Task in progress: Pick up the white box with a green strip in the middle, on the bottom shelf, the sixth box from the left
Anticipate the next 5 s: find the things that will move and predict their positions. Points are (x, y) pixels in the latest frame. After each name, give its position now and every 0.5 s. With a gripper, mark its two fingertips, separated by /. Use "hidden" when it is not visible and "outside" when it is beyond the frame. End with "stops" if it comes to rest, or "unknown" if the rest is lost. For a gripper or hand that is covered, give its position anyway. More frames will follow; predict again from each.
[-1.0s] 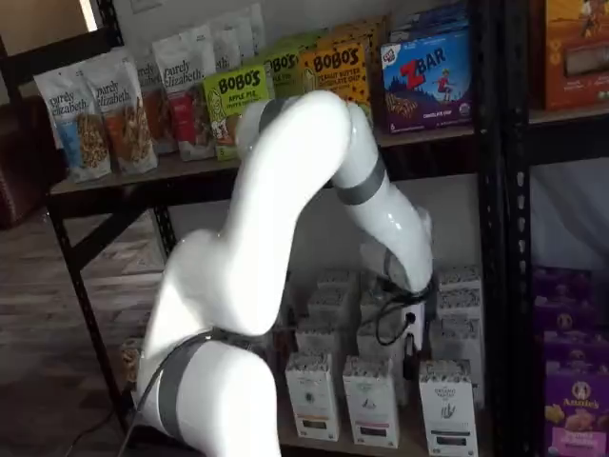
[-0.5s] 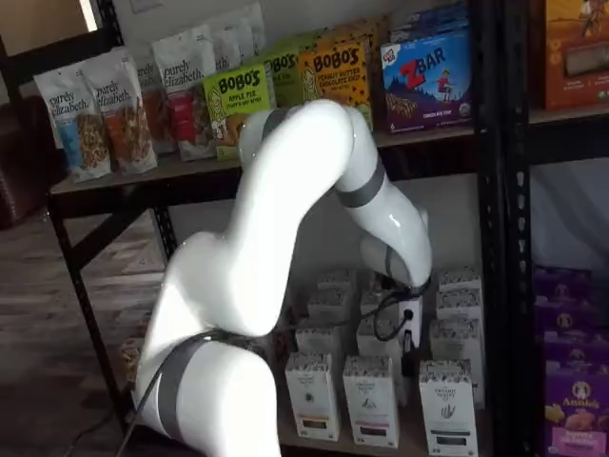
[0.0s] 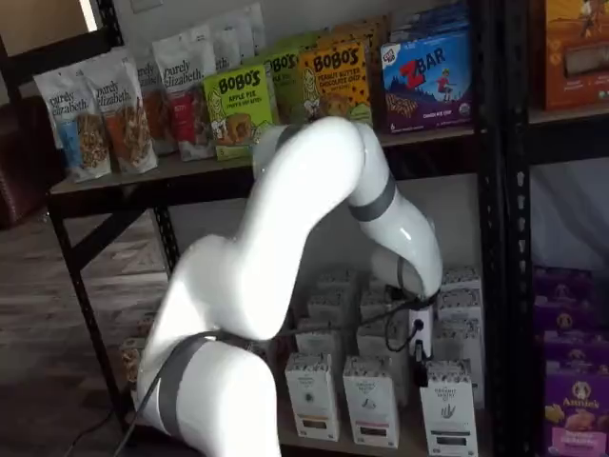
white box with green strip: (448, 409) (448, 409) (448, 409) (448, 409) (448, 410) (448, 410) (447, 410) (438, 408) (424, 408) (403, 409) (386, 406)
gripper: (421, 382)/(422, 351) (427, 386)/(428, 357) (431, 396)/(432, 368) (432, 399)/(434, 372) (433, 395)/(434, 372) (433, 395)/(434, 375) (432, 393)/(433, 376) (422, 394)/(423, 376) (409, 394)/(410, 375) (385, 394)/(387, 374) (364, 389)/(368, 370)

